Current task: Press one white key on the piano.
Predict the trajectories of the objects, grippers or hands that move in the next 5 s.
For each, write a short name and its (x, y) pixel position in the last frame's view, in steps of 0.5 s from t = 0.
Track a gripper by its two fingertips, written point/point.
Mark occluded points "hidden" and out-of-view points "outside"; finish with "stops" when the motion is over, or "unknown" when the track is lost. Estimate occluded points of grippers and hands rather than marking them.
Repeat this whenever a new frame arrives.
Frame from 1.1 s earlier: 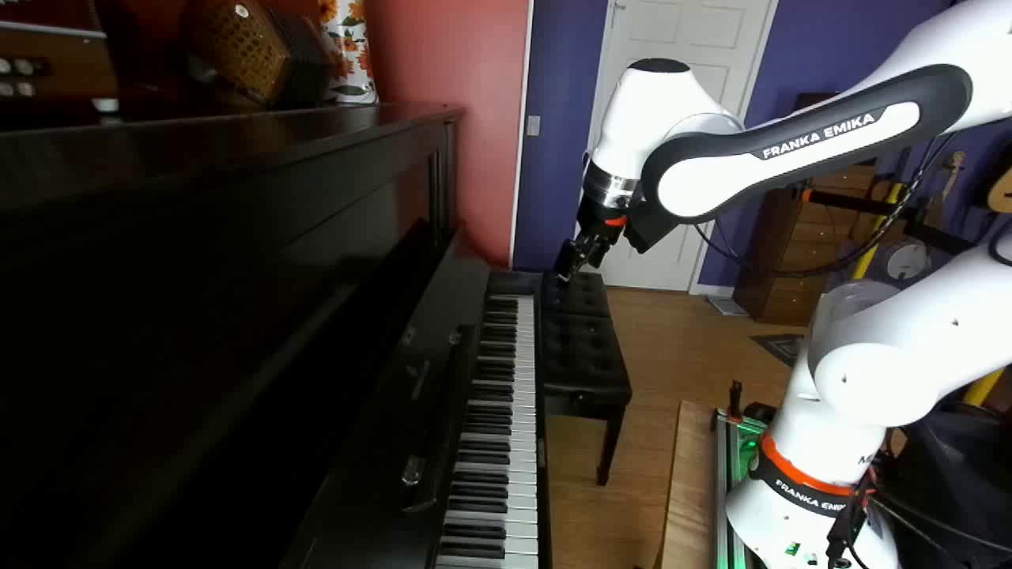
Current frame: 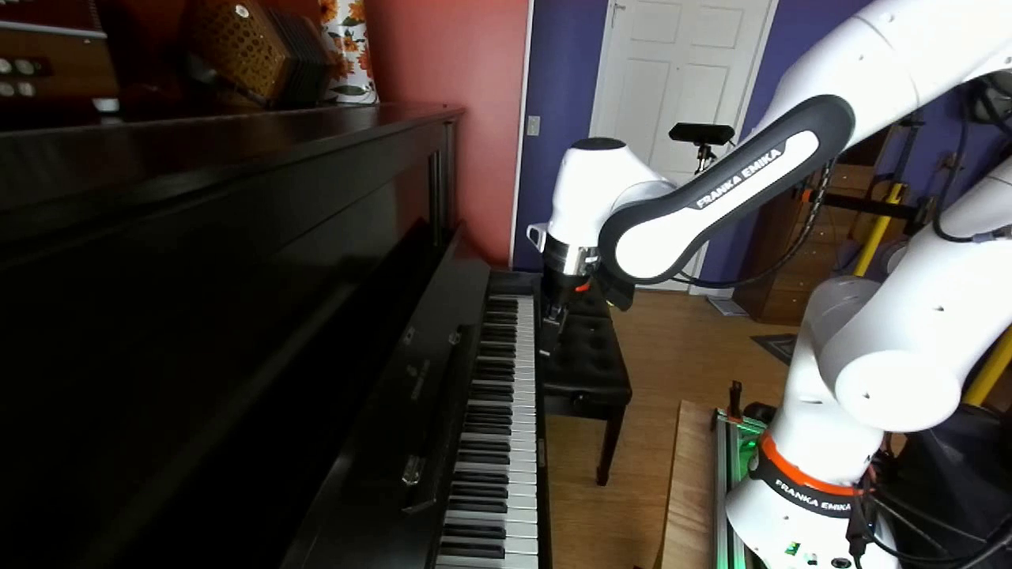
gripper: (555, 331)/(543, 361) (557, 377)/(558, 409) (554, 379)/(557, 411) (540, 392)/(548, 421) (532, 408)/(535, 422) (525, 417)/(526, 417) (522, 421)/(522, 421) (523, 422)/(523, 422) stops

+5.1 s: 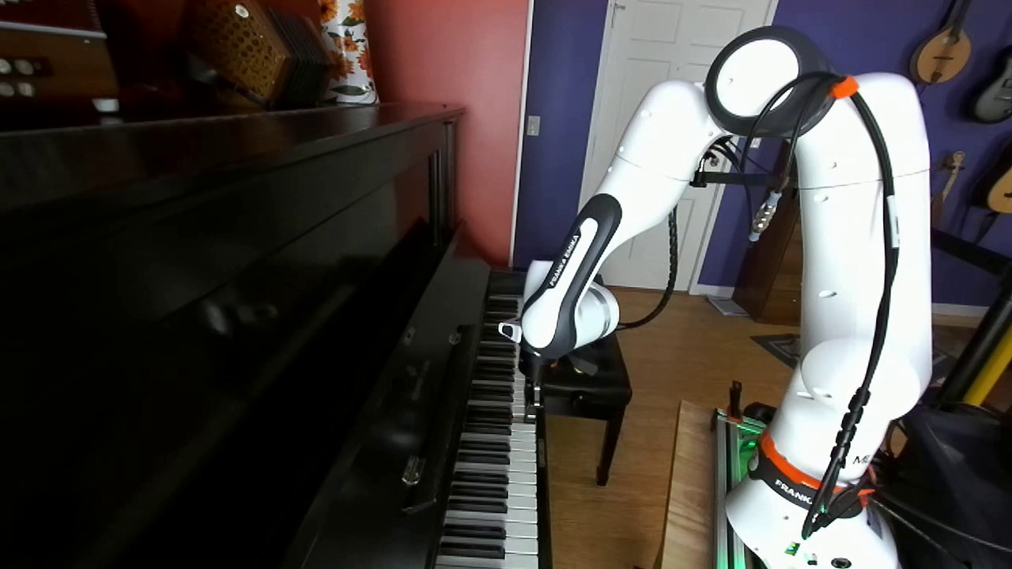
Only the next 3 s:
gripper: (528, 427)/(528, 427) (528, 427)/(528, 427) (525, 420)/(525, 421) (519, 401)/(520, 406) (519, 379)/(523, 401) (523, 362)/(526, 391) (523, 357)/(525, 387)

